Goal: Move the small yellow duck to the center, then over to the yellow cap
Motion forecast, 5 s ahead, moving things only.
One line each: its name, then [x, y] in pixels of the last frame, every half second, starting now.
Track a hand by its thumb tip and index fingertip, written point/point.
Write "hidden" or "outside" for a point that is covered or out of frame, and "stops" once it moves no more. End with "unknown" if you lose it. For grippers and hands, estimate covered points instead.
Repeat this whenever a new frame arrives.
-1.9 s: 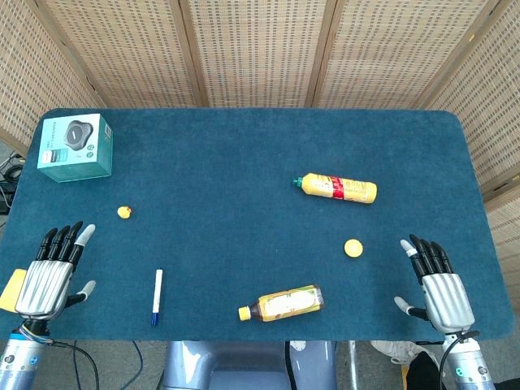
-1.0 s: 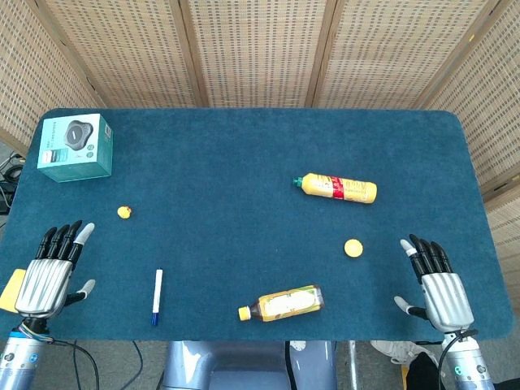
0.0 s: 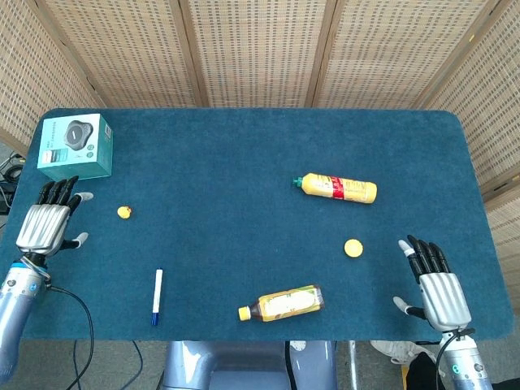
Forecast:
small yellow duck: [124, 212] [124, 212] [124, 212] [124, 212] [124, 212] [125, 213] [125, 216] [127, 214] [154, 209] [203, 211] [243, 226]
left robot hand: [85, 235]/[91, 196] [85, 223]/[90, 197] [102, 222]/[107, 200] [112, 219]/[117, 199] [116, 223]/[121, 203] [120, 224]/[124, 206] [121, 224]/[125, 209] [123, 221]/[127, 208] [149, 216]/[154, 202] [198, 217]/[205, 204] [238, 231]/[246, 219]
right robot hand: [395, 299]/[401, 242] [396, 297]/[401, 241] [398, 295]/[405, 238] [403, 292]/[412, 236] [404, 292]/[414, 235] [405, 292]/[415, 234] [405, 292]/[415, 234] [403, 293]/[413, 236] [403, 294]/[413, 236] [407, 291]/[419, 234] [413, 286]/[428, 229]

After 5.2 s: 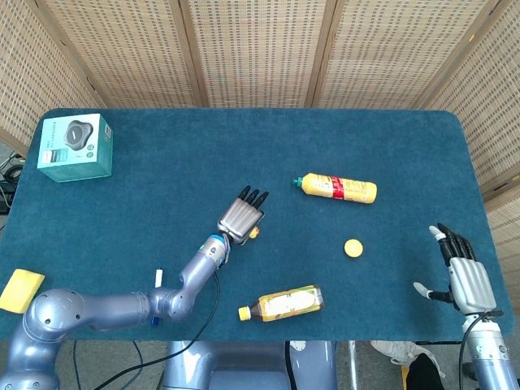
left robot hand: [248, 237]/[257, 226] [249, 242]/[258, 232] [241, 235]/[262, 199] [169, 234]/[179, 185] [107, 265]/[108, 211] [90, 270]/[87, 214] [92, 268]/[89, 213] [95, 267]/[91, 212] stops
right robot hand: [415, 284]/[431, 227] [416, 284]/[432, 227] [414, 286]/[430, 229] [408, 289]/[421, 232] [401, 292]/[410, 235] [366, 286]/[362, 241] [302, 279]/[291, 241] [260, 272]/[248, 240] [244, 259]/[235, 234] [250, 251]/[243, 228] [253, 247]/[249, 230]

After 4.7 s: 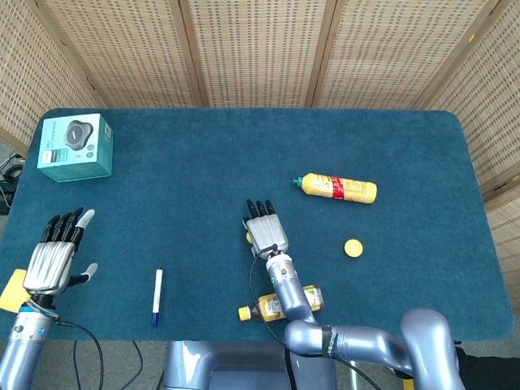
small yellow duck: [253, 237] [254, 239] [256, 239] [265, 233] [293, 228] [330, 234] [348, 242] [351, 246] stops
right robot hand: [253, 248]/[247, 228] [254, 247]/[250, 230] [255, 246]/[252, 231] [264, 240]/[260, 226] [293, 235]/[289, 221] [329, 242]/[326, 227] [348, 250]/[345, 234] [352, 254]/[349, 238] [355, 254]/[351, 231] [362, 257]/[358, 216] [366, 263]/[365, 212]

